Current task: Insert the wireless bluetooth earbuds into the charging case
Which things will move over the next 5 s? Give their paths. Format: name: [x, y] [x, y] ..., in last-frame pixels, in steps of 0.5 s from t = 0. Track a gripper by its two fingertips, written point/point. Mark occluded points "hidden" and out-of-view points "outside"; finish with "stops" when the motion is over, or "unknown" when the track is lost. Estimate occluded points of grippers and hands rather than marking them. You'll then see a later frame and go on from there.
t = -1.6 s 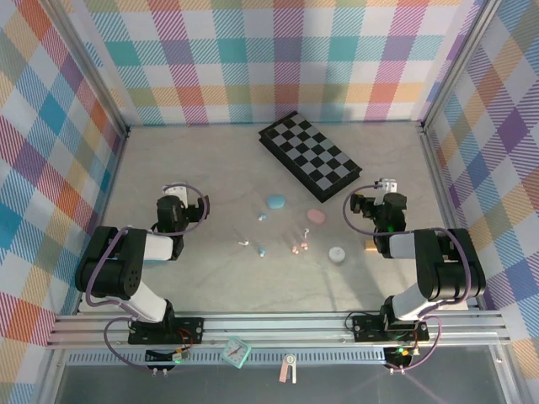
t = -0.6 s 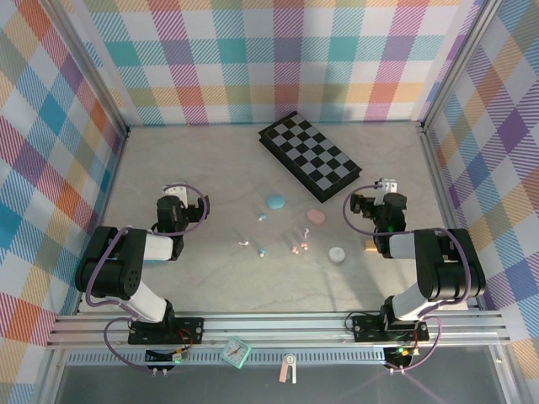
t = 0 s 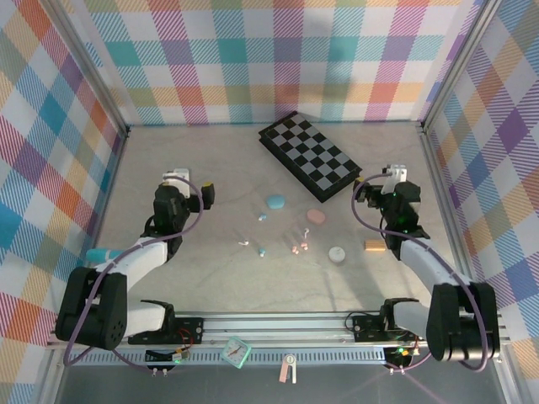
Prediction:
blue charging case: [275, 201] [275, 201] [275, 201] [275, 201] [275, 201] [274, 201] [274, 194] [274, 196] [268, 201] [259, 206] [257, 208]
robot's left gripper: [177, 183]/[207, 184] [198, 184]/[224, 184] [196, 191]/[223, 190] [194, 196]/[221, 195] [194, 197]/[221, 196] [194, 197]/[221, 196] [214, 192]/[239, 197] [260, 196]/[271, 217] [272, 203]/[276, 225] [273, 203]/[276, 220] [275, 205]/[277, 216]
robot's right gripper: [360, 180]/[390, 180] [299, 217]/[317, 195] [281, 211]/[286, 186] [277, 213]/[278, 192] [279, 213]/[279, 196] [279, 209]/[279, 199] [278, 201]/[279, 192] [281, 205]/[282, 196] [281, 211]/[281, 203] [281, 215]/[281, 207] [280, 214]/[280, 208]

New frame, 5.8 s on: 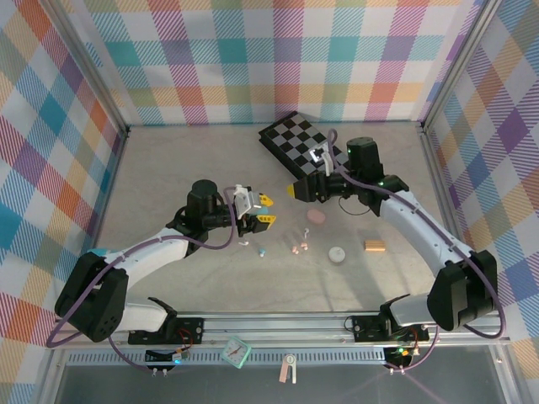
blue charging case: [259, 210] [264, 205] [265, 204] [266, 203] [269, 203] [276, 199] [278, 198] [278, 198] [279, 198] [286, 190] [286, 189]
robot's left gripper: [273, 205]/[276, 217] [279, 200]/[281, 213] [280, 198]/[283, 211] [280, 195]/[283, 208] [279, 189]/[285, 213] [279, 190]/[284, 209] [280, 194]/[283, 206] [282, 194]/[285, 205] [279, 181]/[287, 212] [273, 174]/[281, 202] [282, 181]/[287, 201]
robot's right gripper: [288, 190]/[296, 186] [274, 201]/[281, 205] [269, 203]/[273, 207] [269, 203]/[270, 205] [274, 203]/[275, 204] [283, 196]/[284, 198] [283, 197]/[285, 201] [283, 197]/[285, 201] [285, 196]/[286, 198] [293, 188]/[293, 192] [293, 187]/[293, 191]

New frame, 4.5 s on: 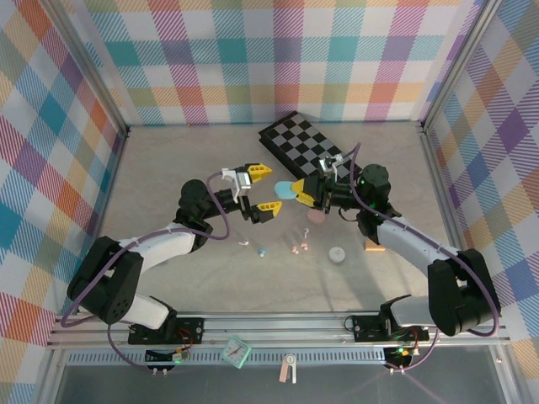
blue charging case: [286, 190] [286, 189] [285, 190] [285, 191] [285, 191] [286, 191] [286, 192] [286, 193] [283, 201] [281, 205] [281, 205]
robot's left gripper: [273, 174]/[281, 202] [282, 181]/[287, 201] [288, 187]/[291, 204] [289, 187]/[291, 203] [289, 187]/[291, 202] [289, 186]/[292, 202] [289, 189]/[291, 201] [290, 190]/[291, 201] [286, 201]/[287, 211] [284, 205]/[285, 215] [284, 205]/[285, 216]
robot's right gripper: [293, 188]/[293, 191] [293, 187]/[293, 191] [293, 188]/[292, 191] [292, 188]/[292, 192] [293, 188]/[292, 192] [293, 189]/[293, 192] [293, 189]/[293, 192] [295, 188]/[297, 197] [294, 213]/[304, 185] [288, 214]/[294, 182] [287, 207]/[296, 175]

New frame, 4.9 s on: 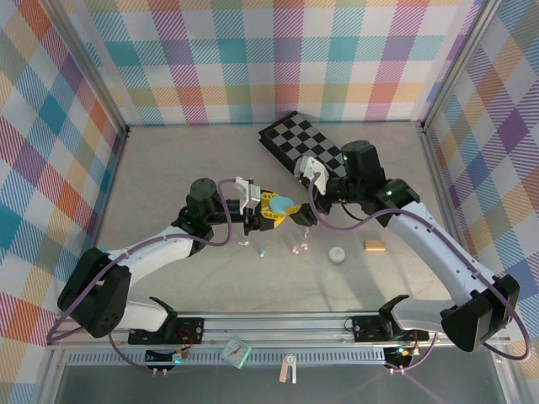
blue charging case: [281, 205] [281, 205] [281, 205] [280, 204] [280, 204] [279, 204] [270, 198] [256, 188] [246, 182] [241, 179] [237, 178]
robot's left gripper: [284, 205]/[285, 216] [284, 205]/[285, 216] [283, 205]/[284, 215] [283, 204]/[284, 215] [283, 204]/[284, 215] [282, 207]/[283, 217] [281, 205]/[282, 216] [261, 194]/[264, 203] [246, 185]/[250, 194] [243, 182]/[247, 192] [237, 180]/[242, 189]
robot's right gripper: [287, 209]/[296, 177] [284, 211]/[291, 177] [283, 208]/[290, 174] [281, 212]/[288, 178] [281, 210]/[290, 178] [281, 201]/[293, 170] [283, 199]/[295, 166] [292, 183]/[312, 164] [279, 209]/[295, 210] [263, 201]/[276, 203] [253, 239]/[266, 240]

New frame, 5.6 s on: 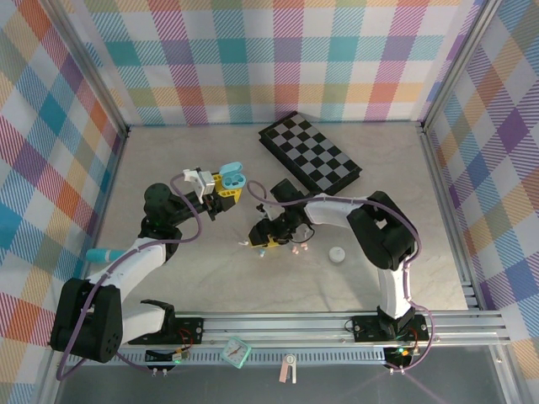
blue charging case: [232, 176] [232, 176] [232, 176] [232, 176] [232, 176] [232, 176] [236, 179] [245, 186] [253, 194] stops
blue earbud: [262, 252] [261, 253] [261, 254] [260, 254] [262, 254] [272, 247] [284, 237] hidden hidden hidden [284, 236]
robot's left gripper: [234, 179]/[239, 188] [234, 178]/[239, 187] [234, 178]/[239, 187] [234, 178]/[239, 187] [234, 178]/[239, 187] [234, 178]/[239, 187] [233, 178]/[239, 187] [241, 183]/[246, 192] [255, 196]/[259, 205] stops
robot's right gripper: [251, 246]/[262, 246] [251, 250]/[262, 250] [253, 253]/[261, 252] [255, 253]/[261, 253] [257, 252]/[261, 252] [268, 245]/[271, 245] [291, 230]/[295, 231] [299, 222]/[303, 223] [295, 206]/[299, 206] [292, 214]/[296, 213] [287, 234]/[291, 233]

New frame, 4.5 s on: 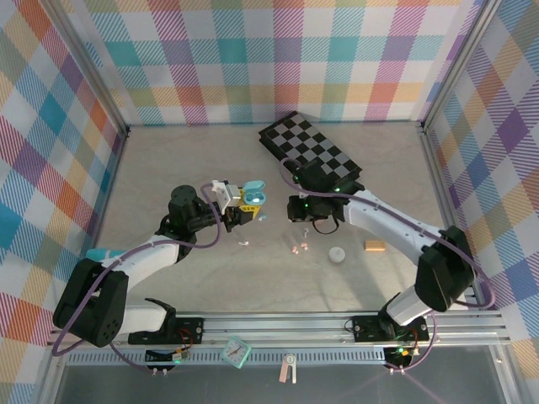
blue earbud: hidden [284, 236] [314, 231] [313, 231] [310, 232] [308, 232] [305, 232] [301, 232] [302, 231] [304, 229] [306, 227]
white earbud: [307, 232] hidden [306, 232] [305, 233] [303, 234] [302, 234] [300, 235] [297, 238] stops
robot's right gripper: [292, 213]/[297, 213] [287, 234]/[291, 233] [308, 220]/[321, 222] [304, 228]/[317, 232] [301, 225]/[310, 229] [301, 226]/[309, 230] [303, 227]/[307, 230] [300, 228]/[303, 230] [297, 228]/[302, 231] [298, 229]/[301, 231] [305, 217]/[309, 217]

